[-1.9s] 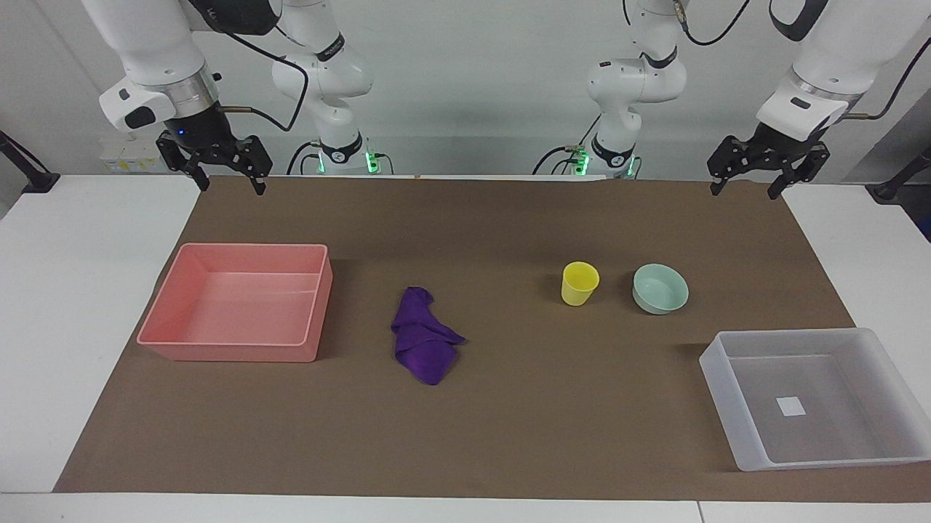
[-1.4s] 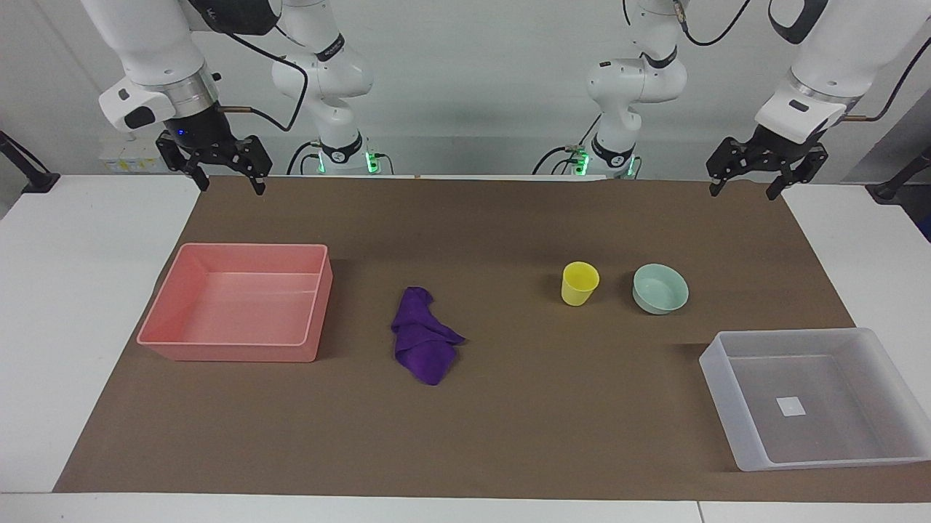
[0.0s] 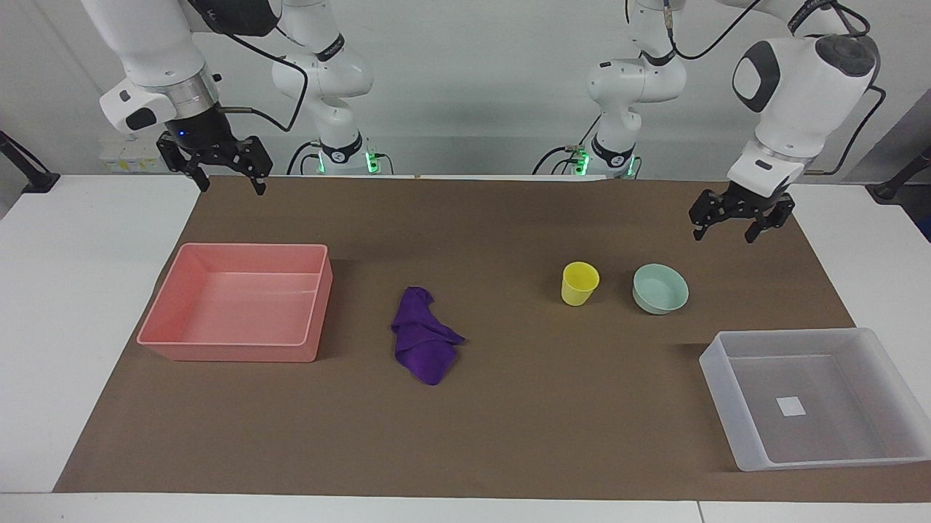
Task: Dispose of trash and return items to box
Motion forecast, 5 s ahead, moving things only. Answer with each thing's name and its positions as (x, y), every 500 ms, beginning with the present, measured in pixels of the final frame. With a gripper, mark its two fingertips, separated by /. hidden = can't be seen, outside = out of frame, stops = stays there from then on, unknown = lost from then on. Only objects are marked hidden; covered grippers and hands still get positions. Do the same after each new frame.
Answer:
pale green bowl: (660, 289) (660, 289) (660, 289) (656, 289) (659, 287) (694, 288) (757, 314) (803, 352) (817, 381) (811, 400) (804, 408)
robot's left gripper: (696, 244)/(742, 246) (669, 275)/(710, 277) (660, 291)/(699, 291) (666, 294)/(685, 295) (677, 293)/(679, 293) (723, 284)/(724, 284) (787, 311)/(789, 311) (839, 361)/(841, 361) (843, 391)/(844, 390) (827, 404)/(828, 404) (825, 403)/(831, 402)
robot's right gripper: (210, 188)/(262, 192) (213, 189)/(264, 192) (221, 192)/(273, 195) (247, 217)/(298, 216) (290, 245)/(339, 241) (340, 284)/(387, 278) (370, 303)/(414, 296) (399, 321)/(441, 313) (413, 339)/(452, 327) (414, 344)/(445, 333) (427, 339)/(431, 338)

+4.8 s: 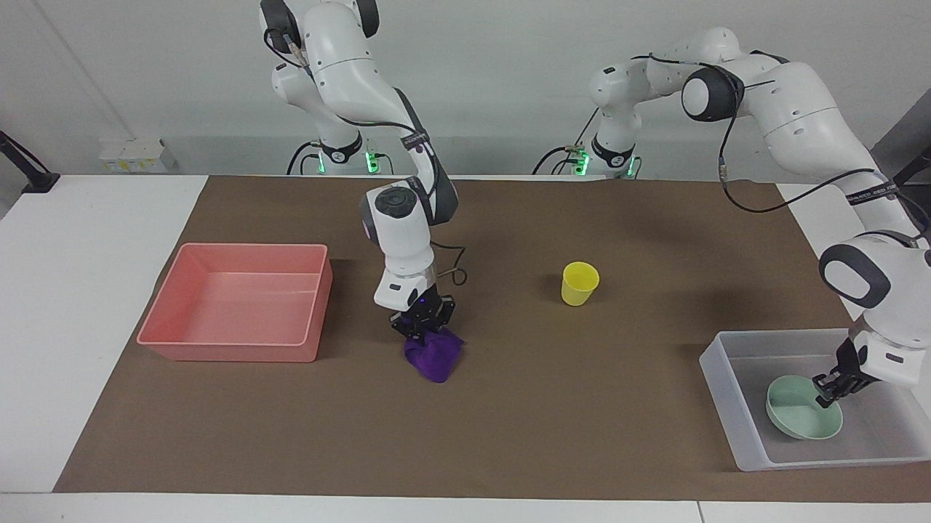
purple cloth: (431, 343) (429, 339) (417, 318) (382, 290) (332, 273) (271, 270) (241, 294) (243, 306) (255, 308) (264, 307) (266, 307)
yellow cup: (579, 283) (579, 283) (579, 283) (579, 283) (579, 283) (579, 283) (581, 284) (584, 286) (655, 306) (751, 338) (821, 373)
robot's left gripper: (825, 404)/(826, 404) (824, 403)/(847, 398) (789, 360)/(835, 356) (687, 307)/(732, 307) (617, 295)/(659, 301) (584, 283)/(624, 291) (590, 290)/(602, 293) (600, 292)/(602, 293) (683, 309)/(684, 309) (777, 334)/(779, 334) (837, 369)/(839, 368)
robot's right gripper: (422, 343)/(438, 338) (425, 331)/(429, 330) (412, 308)/(416, 308) (377, 283)/(381, 282) (330, 270)/(335, 270) (262, 263)/(266, 263) (233, 292)/(238, 292) (246, 307)/(250, 307) (255, 307)/(258, 307) (249, 308)/(266, 308) (255, 298)/(297, 301)

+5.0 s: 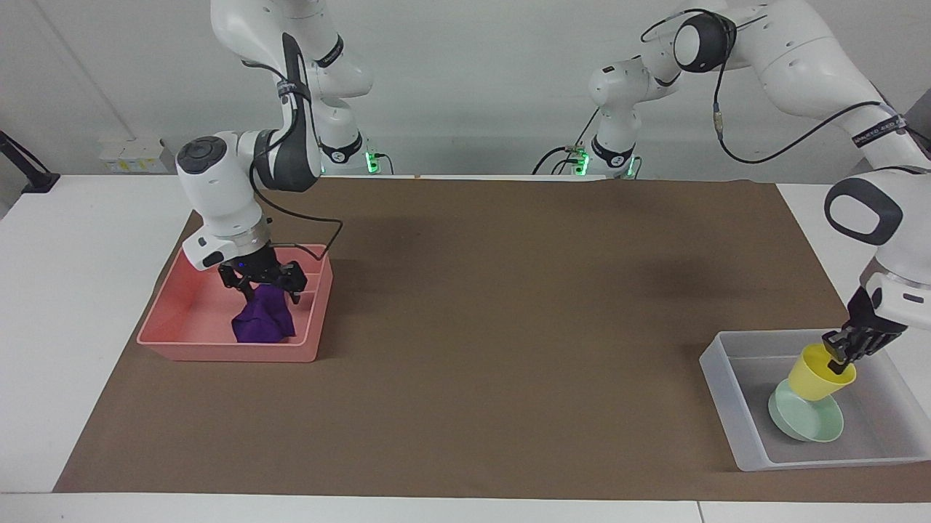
yellow cup: (820, 372) (828, 386) (806, 389) stops
robot's left gripper: (835, 367)/(837, 366) (844, 385)/(846, 384) (825, 388)/(826, 388) (812, 391)/(825, 389) (800, 382)/(850, 383) (742, 322)/(794, 324) (708, 246)/(762, 246) (715, 201)/(771, 202) (708, 198)/(762, 199) (711, 197)/(765, 198) (714, 191)/(766, 193)
robot's right gripper: (253, 299)/(295, 301) (247, 267)/(292, 270) (228, 227)/(277, 230) (219, 199)/(269, 203) (213, 200)/(265, 203) (210, 189)/(262, 191) stops

